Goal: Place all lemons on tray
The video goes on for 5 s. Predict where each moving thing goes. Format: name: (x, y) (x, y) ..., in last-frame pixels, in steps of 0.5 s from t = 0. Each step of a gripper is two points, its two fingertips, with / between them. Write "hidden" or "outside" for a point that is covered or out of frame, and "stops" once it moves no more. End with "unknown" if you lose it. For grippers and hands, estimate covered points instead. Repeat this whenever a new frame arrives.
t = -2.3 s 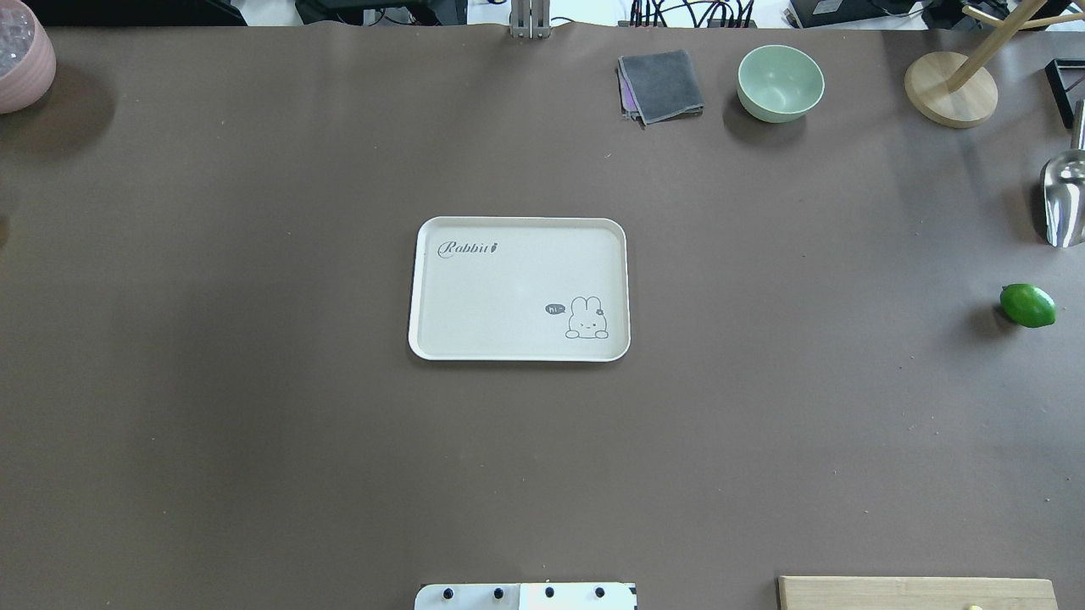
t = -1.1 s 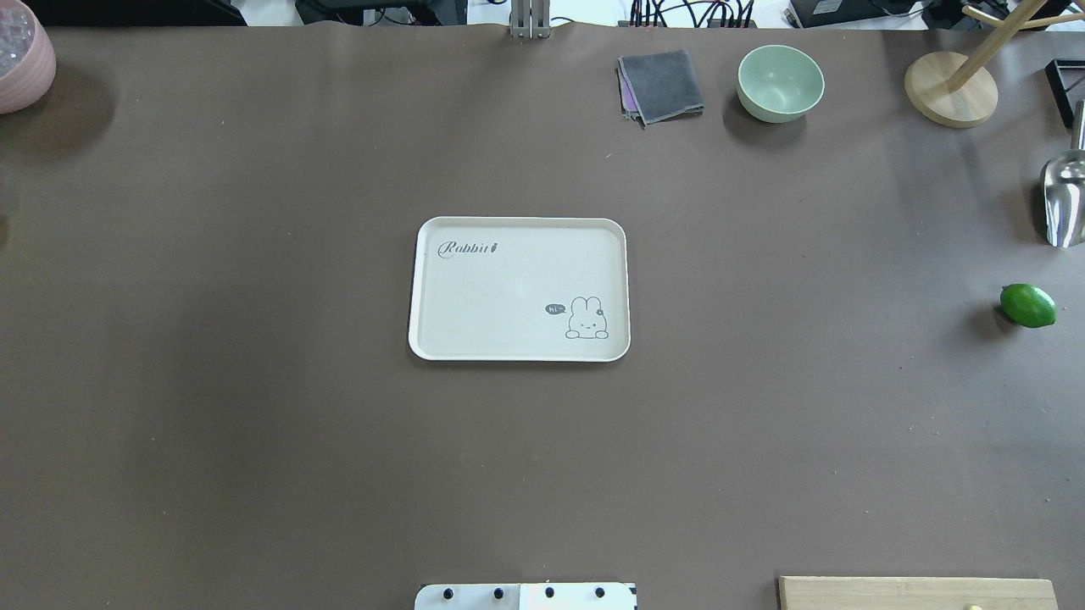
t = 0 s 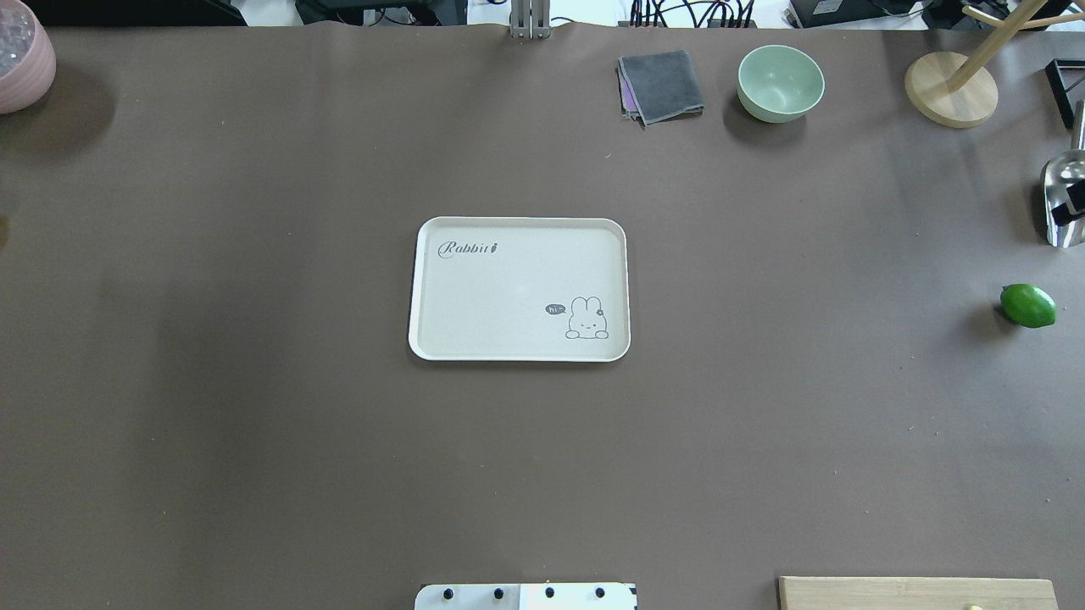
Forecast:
robot's left gripper: outside outside outside outside outside outside outside outside outside outside (5, 152)/(40, 172)
robot's right gripper: (1057, 220)/outside (1017, 237)/(1082, 229) (1004, 244)/(1069, 236) (966, 250)/(1031, 241) (952, 260)/(1016, 251) (949, 261)/(1013, 253) (947, 263)/(1012, 255) (945, 264)/(1010, 256) (942, 264)/(1006, 255) (937, 261)/(1001, 252) (931, 257)/(995, 249)

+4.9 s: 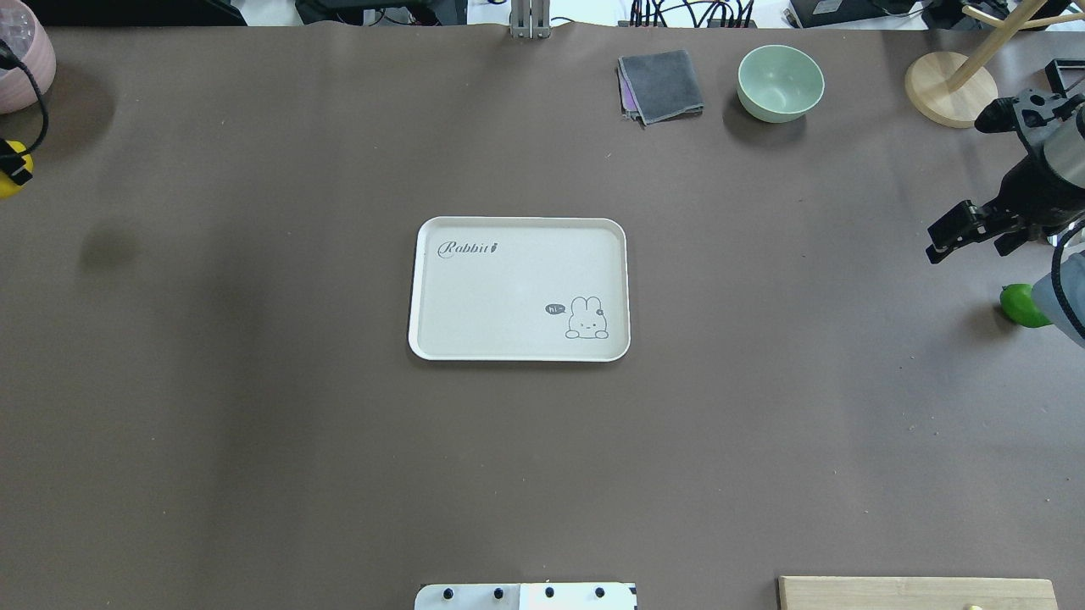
yellow lemon: (7, 169) (149, 204) (291, 238) (415, 273) (446, 298) (449, 303) (442, 308) (448, 306) stops
robot's left gripper: outside/(26, 176) (132, 181)/(172, 184) (286, 227)/(327, 216) (403, 278)/(445, 264) (420, 301)/(468, 286) (403, 289)/(462, 269) (309, 238)/(366, 215) (180, 198)/(234, 192) (135, 209)/(188, 212) stops
robot's right gripper: (932, 257)/(996, 250) (921, 252)/(986, 246) (913, 253)/(978, 247) (910, 254)/(975, 249) (905, 251)/(970, 247) (902, 251)/(967, 247) (892, 250)/(957, 247) (879, 257)/(946, 254) (885, 297)/(944, 274) (933, 316)/(977, 275) (1015, 318)/(1053, 273)

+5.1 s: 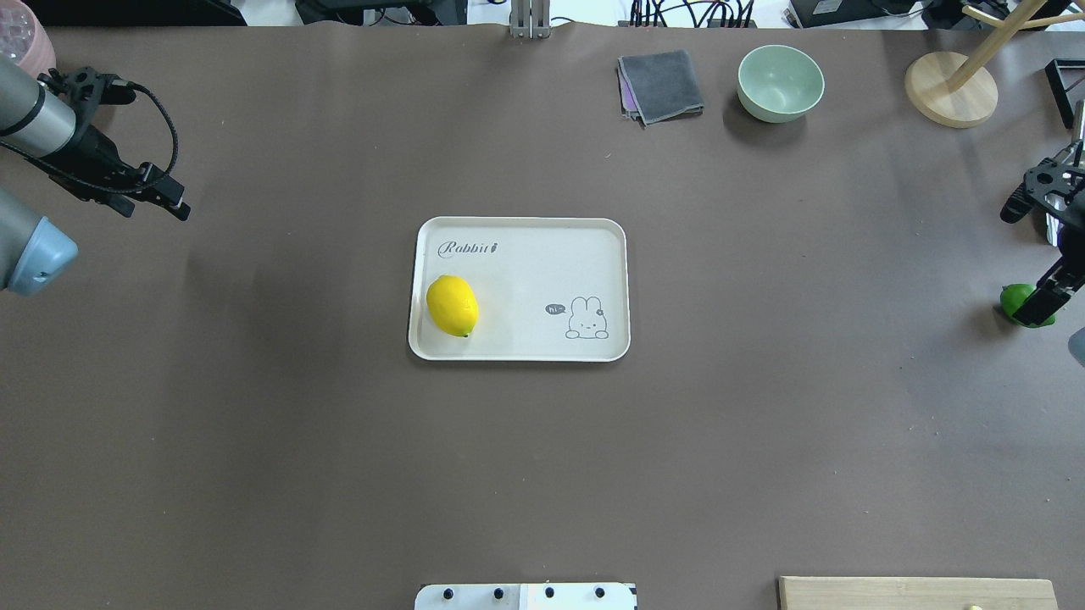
green lemon: (1027, 305) (1027, 305) (1027, 305) (1027, 305) (1026, 305) (985, 278) (875, 261) (718, 275) (600, 296) (574, 297) (559, 300)
robot's right gripper: (1024, 318)/(1061, 274) (1048, 321)/outside (1034, 316)/(1075, 280) (1019, 317)/(1059, 284) (1015, 321)/(1049, 293) (986, 297)/(1010, 279) (869, 255)/(900, 246) (688, 277)/(724, 275) (574, 298)/(611, 299) (550, 288)/(610, 290) (568, 269)/(630, 271)

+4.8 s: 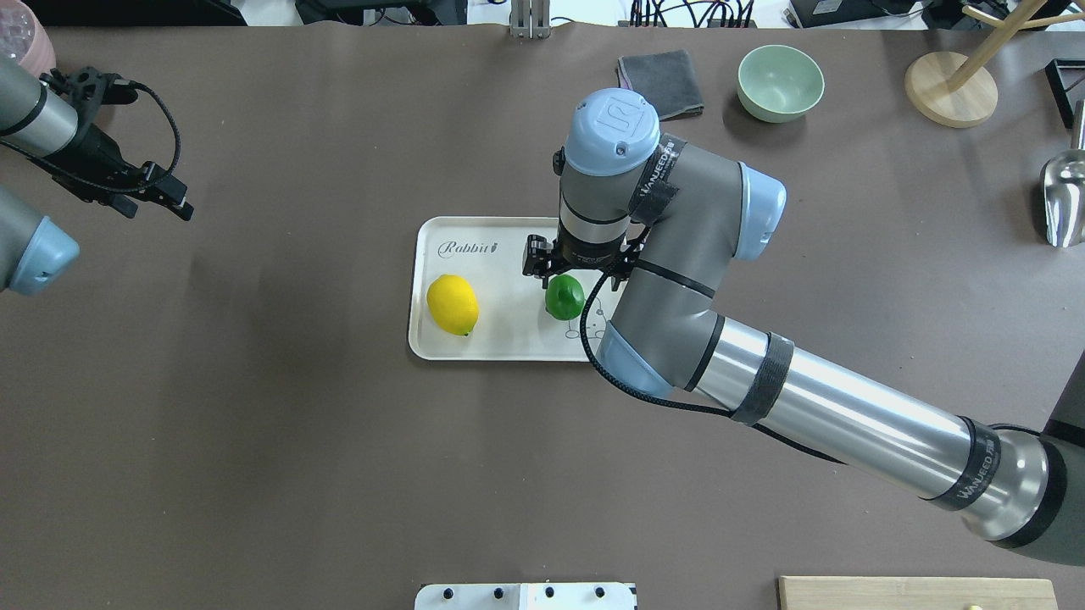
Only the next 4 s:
robot's left gripper: (135, 211)/(187, 214) (113, 195)/(166, 196) (19, 153)/(73, 156) outside outside outside outside stops
robot's right gripper: (552, 282)/(614, 284) (635, 239)/(697, 240) (834, 220)/(898, 208) (1021, 226)/outside outside outside outside outside outside

